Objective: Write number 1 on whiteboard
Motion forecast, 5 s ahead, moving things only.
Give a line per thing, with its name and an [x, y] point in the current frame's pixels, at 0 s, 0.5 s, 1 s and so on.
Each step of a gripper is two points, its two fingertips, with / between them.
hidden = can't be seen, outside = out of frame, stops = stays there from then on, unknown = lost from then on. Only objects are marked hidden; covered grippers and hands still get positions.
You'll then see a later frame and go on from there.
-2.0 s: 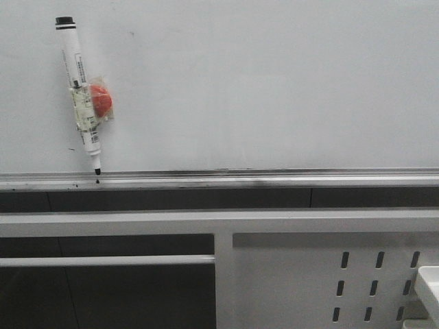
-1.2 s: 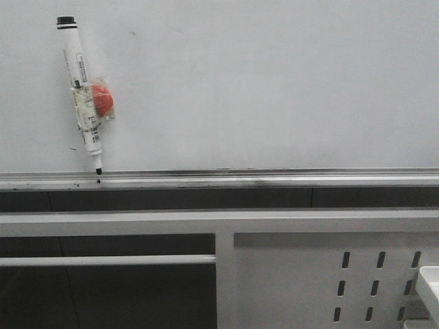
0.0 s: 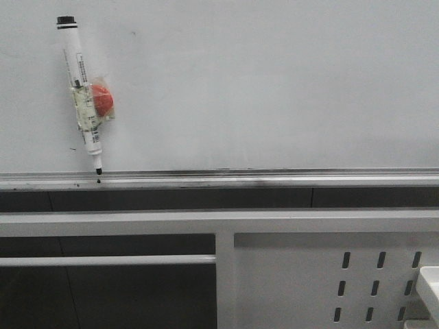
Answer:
white marker with taped red magnet: [84, 95] [84, 95] [84, 95] [84, 95] [84, 95] [87, 99] [112, 112] [161, 99] [139, 79] [137, 75] [133, 73]
left gripper: outside outside outside [58, 163]/[3, 156] [93, 153]/[28, 141] [126, 150]/[75, 139] [134, 167]/[106, 159] [159, 164]/[133, 138] [130, 137]/[107, 106] [131, 135]/[108, 100] [136, 138]/[107, 90]
right gripper: outside outside outside outside outside outside outside [308, 47]/[322, 26] [156, 31]/[190, 19] [114, 39]/[166, 25] [123, 38]/[155, 31]

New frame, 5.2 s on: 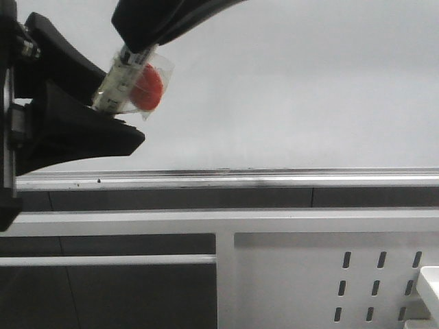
white marker with taped red magnet: [132, 73] [183, 59] [297, 22] [268, 2] [292, 6] [271, 3] [271, 3] [281, 79] [245, 82] [192, 66] [149, 52]
left gripper: [139, 140]/[107, 86] [126, 117]/[101, 60] outside outside outside outside outside outside outside outside [118, 103]/[103, 72]
right gripper: [126, 37]/[151, 33] [132, 44]/[158, 38] outside outside outside outside outside [286, 56]/[304, 53] [250, 53]/[271, 49] [194, 30]/[219, 24] [148, 11]/[172, 5]

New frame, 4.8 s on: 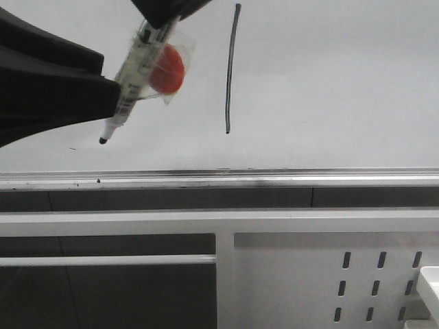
white marker with taped red magnet: [150, 55] [147, 47] [142, 43] [137, 40] [128, 42] [105, 62] [82, 83] [90, 78] stops
left gripper: [115, 99]/[100, 66] [122, 110]/[108, 80] [124, 111]/[110, 83] [126, 112]/[111, 87] [125, 115]/[109, 93] [115, 127]/[93, 113] [106, 138]/[77, 134] [117, 134]/[89, 129] [122, 132]/[94, 127] [117, 135]/[70, 127] [95, 150]/[35, 140]
right gripper: [147, 15]/[172, 8] [149, 5]/[172, 1] outside outside outside outside outside outside outside outside outside

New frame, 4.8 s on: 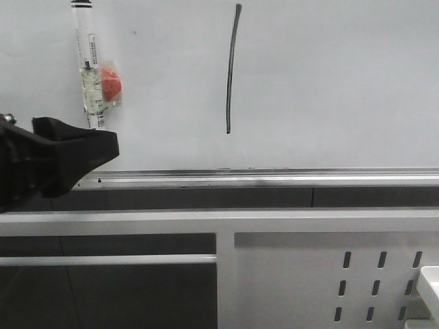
left gripper: [115, 144]/[54, 131] [67, 160]/[8, 154] [55, 79]/[6, 73] [47, 15]/[3, 8] outside outside outside outside outside outside outside

